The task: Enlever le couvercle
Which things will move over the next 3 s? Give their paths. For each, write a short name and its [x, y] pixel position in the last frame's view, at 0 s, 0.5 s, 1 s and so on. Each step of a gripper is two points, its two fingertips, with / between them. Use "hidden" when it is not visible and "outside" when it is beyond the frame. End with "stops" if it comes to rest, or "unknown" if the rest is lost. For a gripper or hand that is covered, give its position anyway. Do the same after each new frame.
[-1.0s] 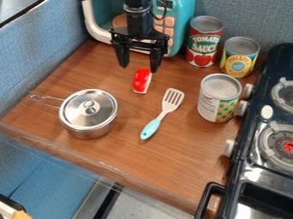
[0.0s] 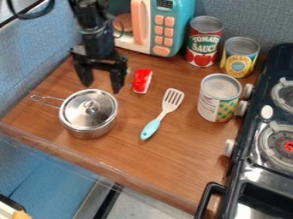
round steel lid: [88, 109] [89, 109] [89, 109] [94, 112] [117, 128] [139, 144] [162, 160]
black robot gripper: [87, 86]/[116, 93] [86, 95]/[108, 100] [85, 104]/[99, 108] [89, 114]/[97, 117] [111, 130]/[119, 133] [133, 146]/[141, 150] [155, 161]/[163, 166]

